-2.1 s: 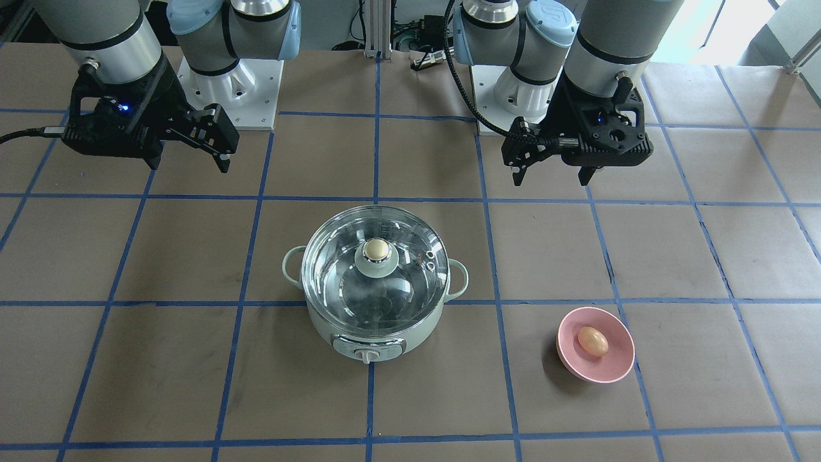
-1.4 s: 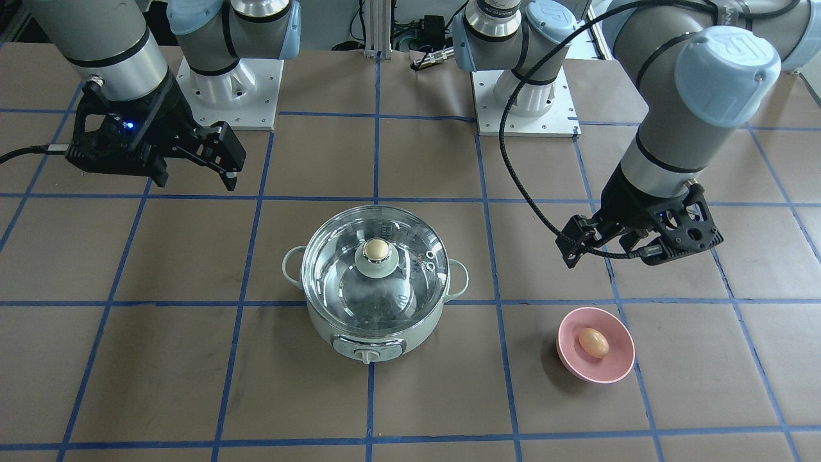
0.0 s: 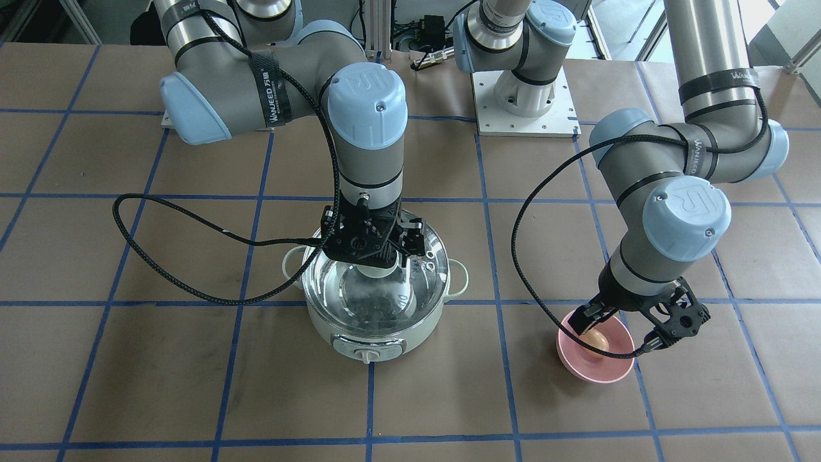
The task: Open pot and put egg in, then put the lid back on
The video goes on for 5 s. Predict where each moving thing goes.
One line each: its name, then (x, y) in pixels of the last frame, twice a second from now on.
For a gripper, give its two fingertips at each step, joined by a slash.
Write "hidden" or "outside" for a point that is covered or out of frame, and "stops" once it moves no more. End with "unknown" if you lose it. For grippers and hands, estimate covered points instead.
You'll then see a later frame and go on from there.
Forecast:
glass pot lid: (376, 267) (376, 267) (376, 267) (345, 259) (314, 252) (281, 241) (246, 227) (210, 213) (195, 207) (183, 202) (182, 197)
robot's left gripper: (620, 302)/(582, 328) (615, 313)/(581, 339) (613, 321)/(580, 347) (611, 328)/(581, 351) (607, 330)/(579, 352) (604, 331)/(578, 351) (603, 331)/(577, 351) (601, 331)/(575, 351) (598, 330)/(572, 349) (595, 330)/(570, 349) (591, 332)/(573, 346)
robot's right gripper: (404, 263)/(350, 254) (402, 263)/(352, 256) (391, 262)/(363, 258) (389, 261)/(359, 257) (346, 247)/(315, 243) (269, 218)/(235, 215) (229, 203)/(194, 200) (225, 201)/(189, 198) (218, 199)/(181, 197) (195, 187)/(159, 184) (194, 182)/(158, 179)

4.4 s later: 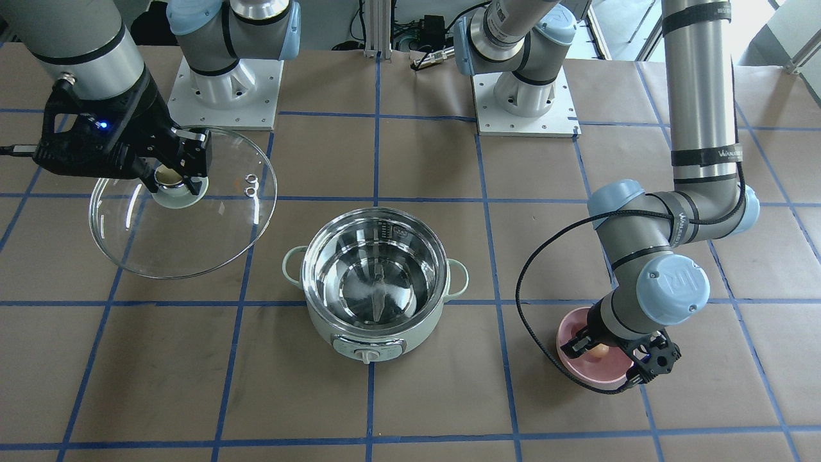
brown egg: (598, 349) (596, 350) (595, 350) (596, 340) (597, 330) (508, 293) (423, 270) (386, 271) (384, 277) (382, 283) (381, 285)
robot's left gripper: (596, 330)/(570, 349) (593, 331)/(571, 347) (589, 330)/(573, 342) (594, 321)/(578, 334) (593, 310)/(576, 323) (495, 275)/(473, 284) (410, 252)/(387, 258) (389, 259)/(367, 264) (388, 269)/(367, 275) (387, 276)/(367, 282) (387, 276)/(367, 282)

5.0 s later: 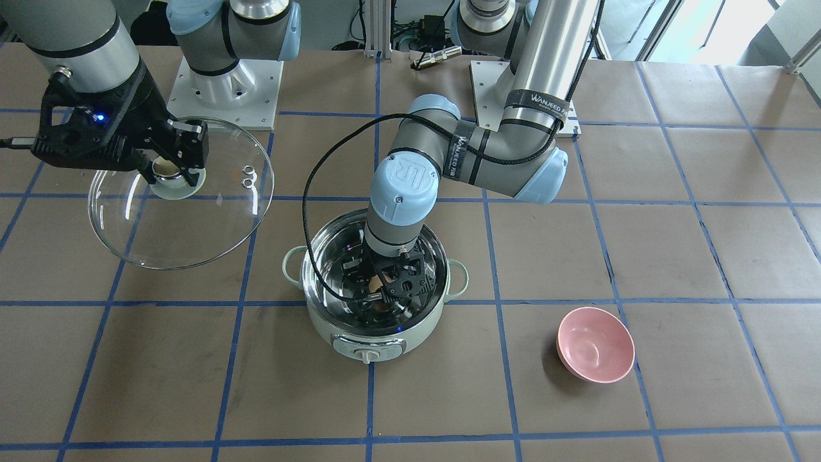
glass pot lid: (181, 194) (181, 194) (181, 194) (181, 194) (189, 195) (199, 198) (251, 223) (302, 249) (338, 264) (357, 269) (371, 272)
brown egg: (381, 285) (381, 286) (388, 296) (398, 310) stops
robot's left gripper: (387, 276)/(367, 282) (388, 277)/(367, 282) (389, 277)/(365, 284) (392, 274)/(357, 283) (407, 263)/(354, 269) (476, 255)/(418, 258) (536, 226)/(473, 228) (549, 207)/(485, 208) (555, 202)/(492, 201) (561, 203)/(500, 202) (568, 208)/(507, 206)
robot's right gripper: (195, 181)/(159, 179) (195, 181)/(159, 179) (195, 181)/(159, 179) (196, 182)/(160, 179) (200, 182)/(164, 181) (222, 189)/(186, 188) (267, 212)/(232, 210) (333, 243)/(301, 241) (366, 258)/(335, 255) (385, 265)/(355, 262) (386, 264)/(356, 261)

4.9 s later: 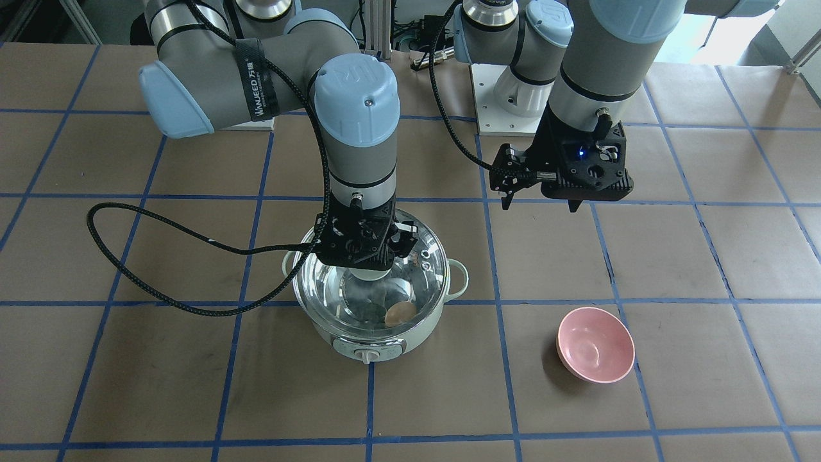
robot's right gripper: (386, 264)/(356, 262) (387, 265)/(358, 263) (389, 269)/(360, 266) (390, 267)/(360, 264) (389, 265)/(360, 263) (393, 261)/(364, 258) (393, 260)/(364, 258) (393, 262)/(364, 260) (393, 263)/(364, 261) (400, 262)/(357, 258) (392, 258)/(336, 253)

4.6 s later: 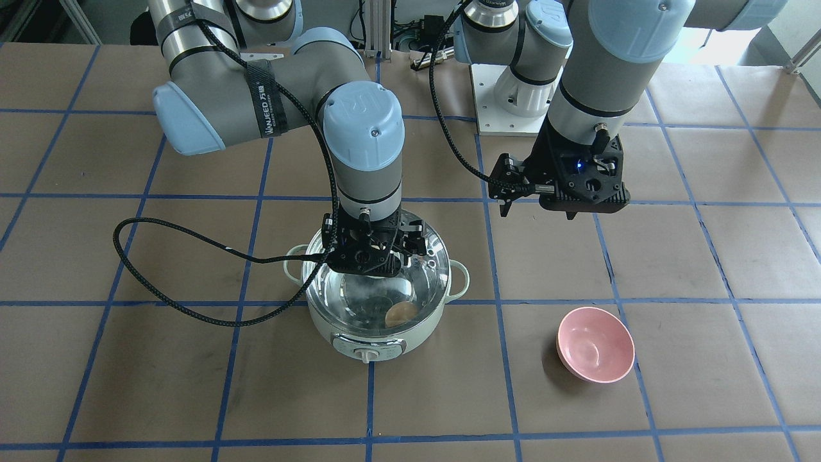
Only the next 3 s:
robot's right gripper: (403, 261)/(352, 256) (380, 256)/(323, 249) (282, 218)/(219, 210) (218, 171)/(156, 164) (218, 163)/(157, 157) (231, 169)/(168, 164) (235, 171)/(172, 166)

